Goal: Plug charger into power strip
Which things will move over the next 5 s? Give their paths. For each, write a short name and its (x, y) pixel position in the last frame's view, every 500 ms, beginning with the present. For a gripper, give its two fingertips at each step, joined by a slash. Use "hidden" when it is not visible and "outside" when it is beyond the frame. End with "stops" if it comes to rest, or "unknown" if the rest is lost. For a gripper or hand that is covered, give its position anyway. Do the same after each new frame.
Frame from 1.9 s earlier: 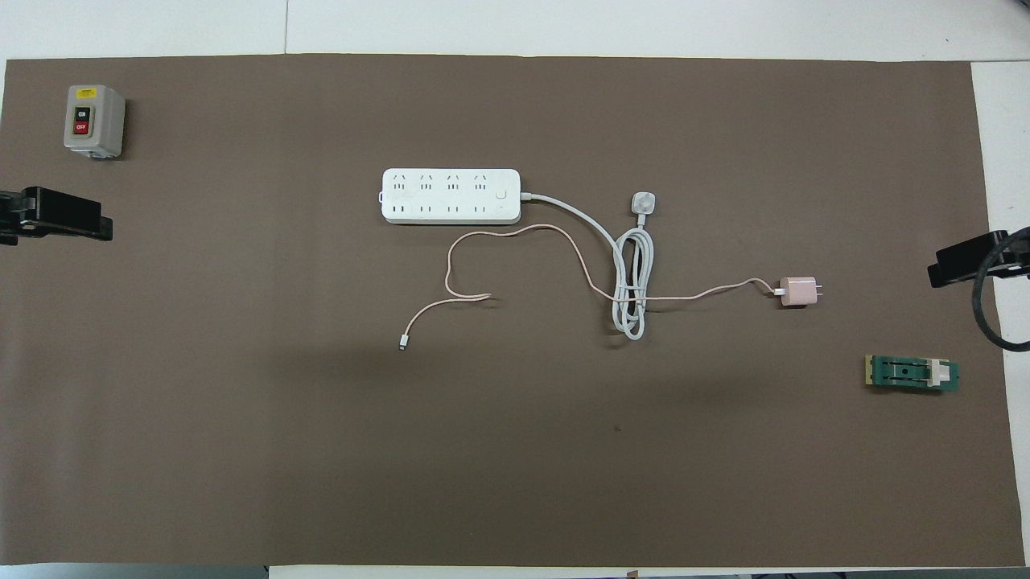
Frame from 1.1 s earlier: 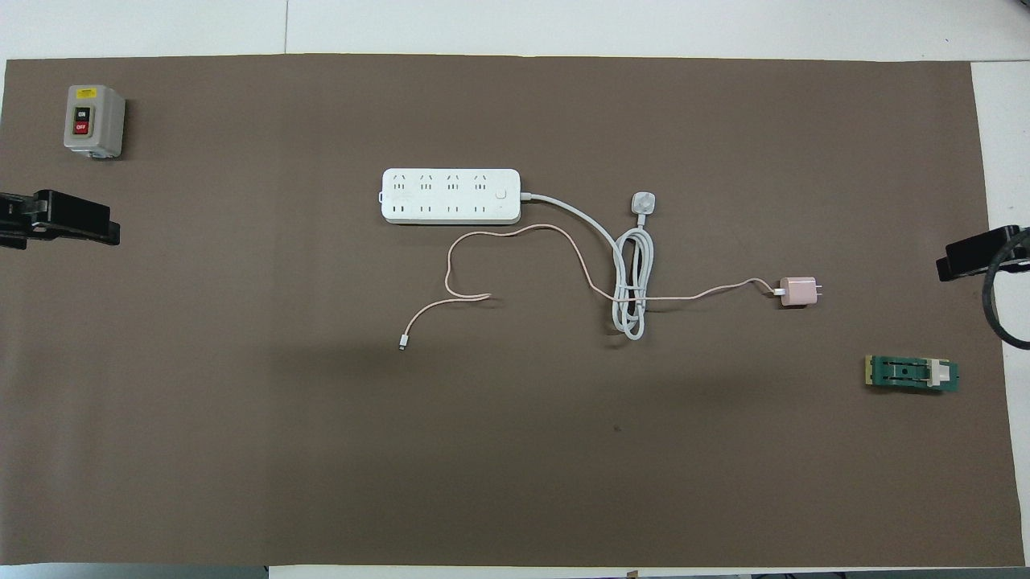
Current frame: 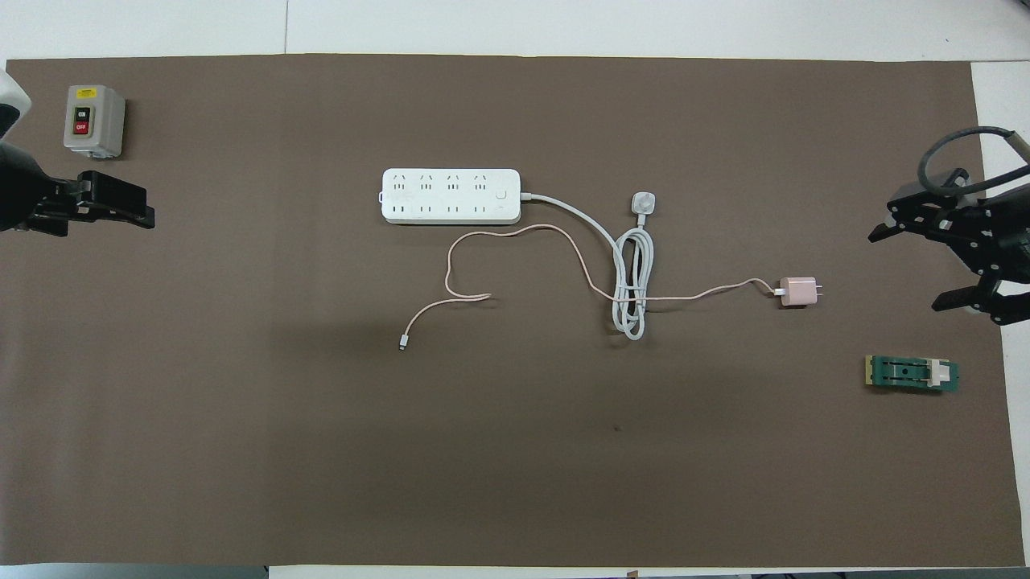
pink charger with cable: (798, 291) (798, 291) (798, 291) (798, 291) (798, 291) (798, 291) (798, 291) (792, 285) (767, 263) (694, 271) (580, 280)
robot's left gripper: (146, 217)/(64, 226) (205, 187)/(155, 213) (257, 135)/(258, 178) (309, 138)/(327, 178) (363, 151)/(381, 182) (400, 177)/(415, 194) (401, 229)/(414, 233) (411, 261)/(424, 265) (452, 260)/(462, 268) (468, 254)/(476, 264) (465, 251)/(473, 261)
robot's right gripper: (935, 299)/(875, 236) (832, 265)/(795, 205) (815, 273)/(791, 213) (838, 282)/(825, 224) (822, 308)/(810, 252) (816, 311)/(805, 256) (813, 314)/(801, 260) (801, 301)/(796, 274) (774, 275)/(768, 245) (693, 287)/(683, 252) (578, 291)/(569, 252)

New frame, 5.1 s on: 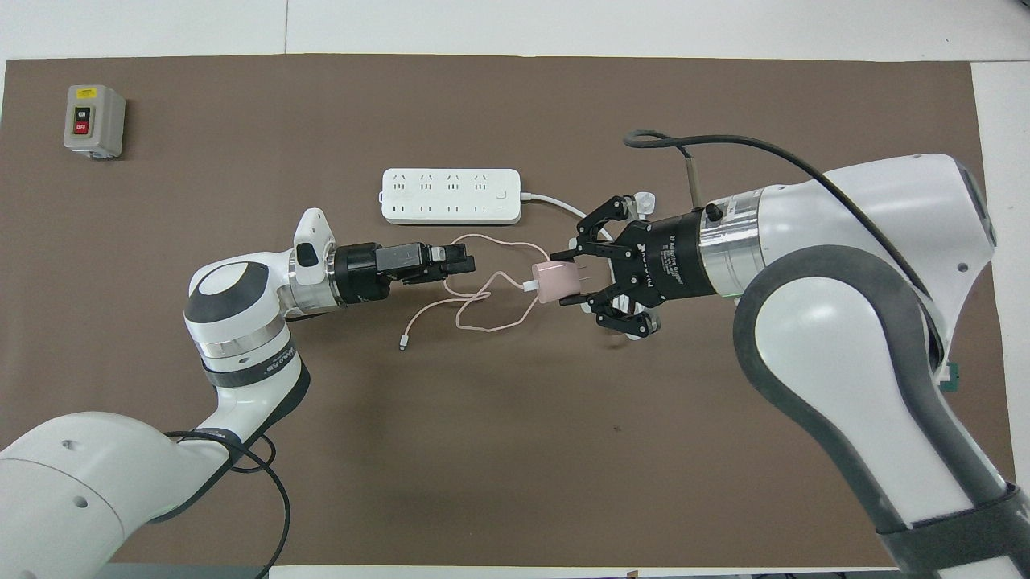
pink charger with cable: (557, 281) (517, 294) (512, 310) (506, 313) (508, 301) (493, 289) (480, 275) stops
robot's left gripper: (463, 250)/(472, 260) (438, 235)/(449, 246) (411, 225)/(425, 235) (413, 231)/(427, 241) (418, 249)/(431, 263) (429, 257)/(440, 270) (430, 257)/(440, 271) (439, 260)/(447, 273) (459, 265)/(460, 276) (462, 268)/(463, 275) (468, 271)/(467, 277)
robot's right gripper: (564, 299)/(555, 260) (512, 315)/(506, 278) (519, 326)/(515, 292) (511, 330)/(507, 296) (515, 317)/(513, 282) (496, 305)/(491, 272) (485, 292)/(480, 259) stops

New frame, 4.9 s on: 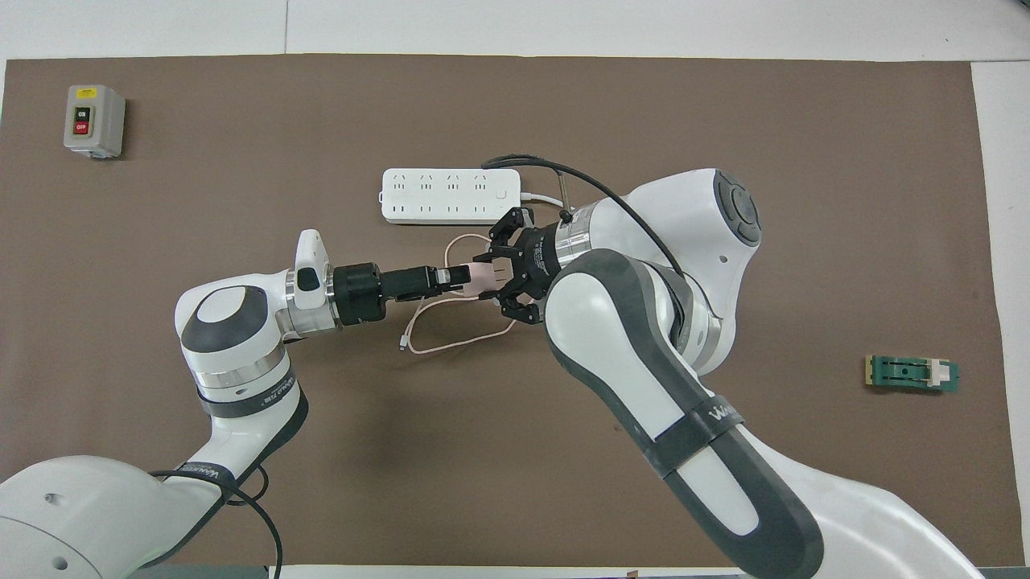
pink charger with cable: (478, 278) (478, 278) (478, 278) (478, 278) (477, 278) (470, 272) (413, 235) (275, 204) (135, 231) (31, 241) (9, 234)
robot's left gripper: (467, 271)/(467, 277) (468, 271)/(467, 277) (468, 270)/(466, 275) (472, 270)/(470, 275) (474, 270)/(474, 271) (471, 269)/(471, 269) (428, 228)/(428, 228) (276, 186)/(276, 186) (124, 217)/(124, 217) (15, 222)/(14, 223) outside
robot's right gripper: (484, 294)/(479, 262) (484, 294)/(479, 262) (484, 294)/(479, 262) (484, 294)/(479, 262) (484, 294)/(479, 262) (481, 292)/(476, 260) (493, 311)/(481, 247) (557, 289)/(543, 220) (641, 272)/(625, 201) (746, 251)/(713, 182) (919, 253)/(857, 198)

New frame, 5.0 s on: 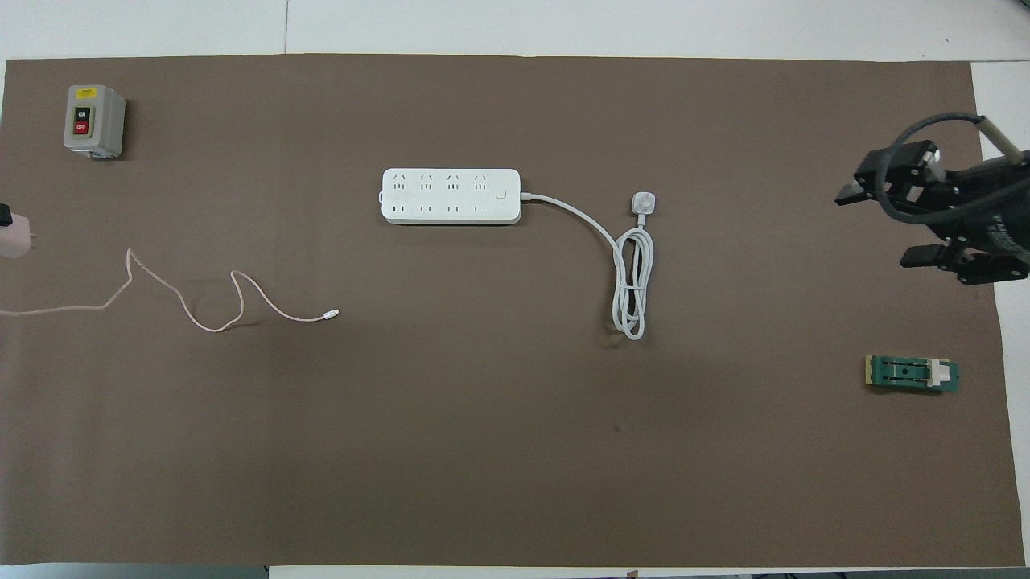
pink charger with cable: (8, 236) (26, 208) (82, 198) (175, 188) (258, 180) (322, 186) (366, 204) (392, 211) stops
robot's left gripper: outside (13, 191)/(12, 192) (63, 185)/(62, 187) (148, 187)/(147, 188) (246, 173)/(246, 174) (312, 184)/(312, 186) (361, 210)/(361, 211) (388, 210)/(388, 211) (393, 213)/(393, 214) (390, 207)/(390, 208) (382, 206)/(382, 207)
robot's right gripper: (906, 254)/(846, 198) (1002, 264)/(917, 231) (1004, 275)/(914, 266) outside/(934, 285) outside/(936, 258) (995, 267)/(907, 279) (987, 272)/(903, 285) (1006, 262)/(919, 271) (1010, 258)/(921, 262) (995, 244)/(907, 244) (993, 245)/(906, 245)

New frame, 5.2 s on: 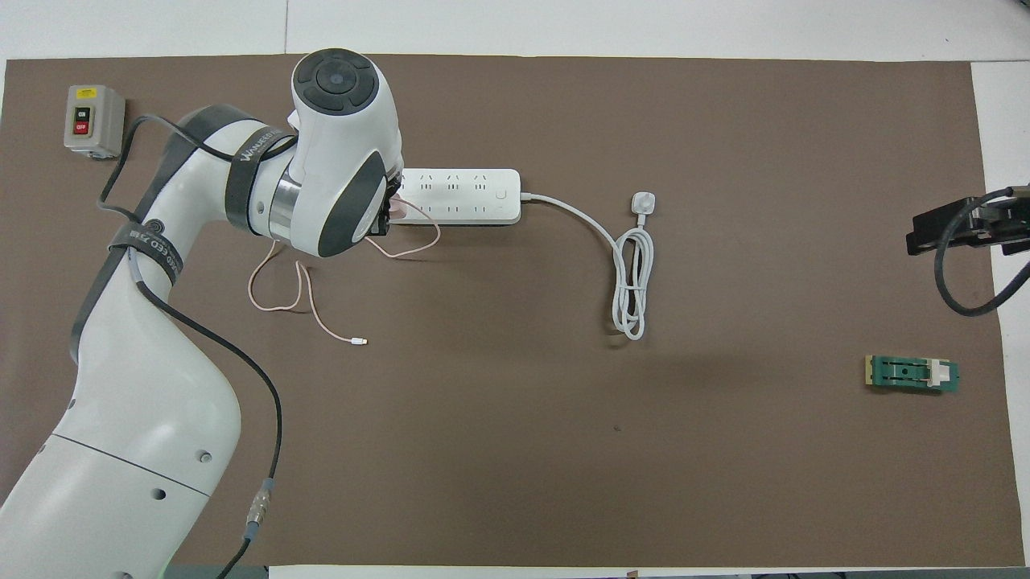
robot's left gripper: (383, 205)/(383, 206) (385, 203)/(385, 204) (386, 203)/(386, 204) (387, 202)/(387, 203) (387, 202)/(387, 203) (390, 203)/(390, 204) (390, 203)/(390, 204) (399, 186)/(398, 217) (388, 160)/(383, 220) (278, 122)/(251, 192) (122, 119)/(63, 176)

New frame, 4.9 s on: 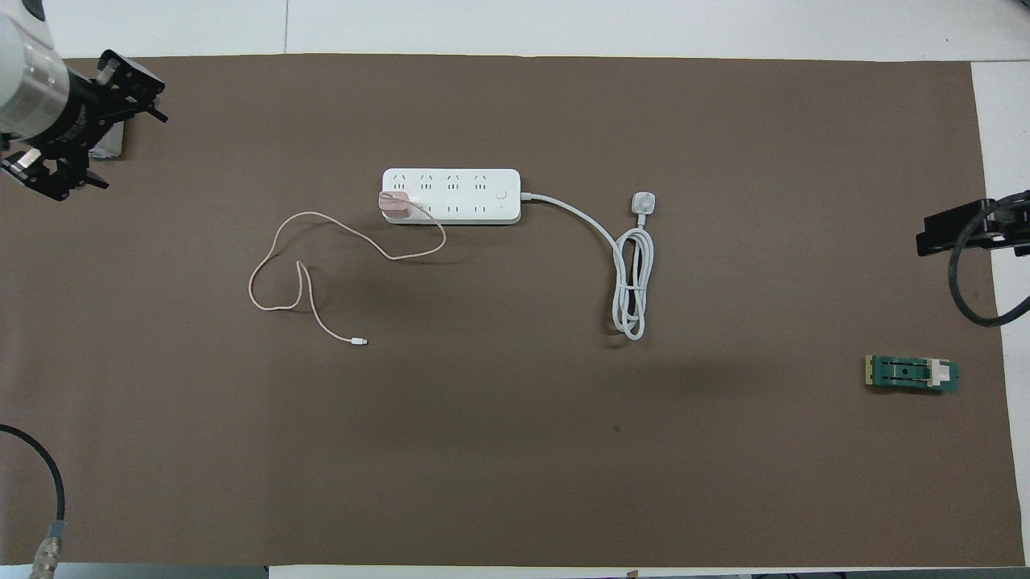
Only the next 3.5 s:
robot's left gripper: (154, 117)/(101, 178) outside outside (66, 257)/outside (98, 259)/(12, 279) (95, 261)/(6, 267) (94, 258)/(5, 263) (78, 258)/outside

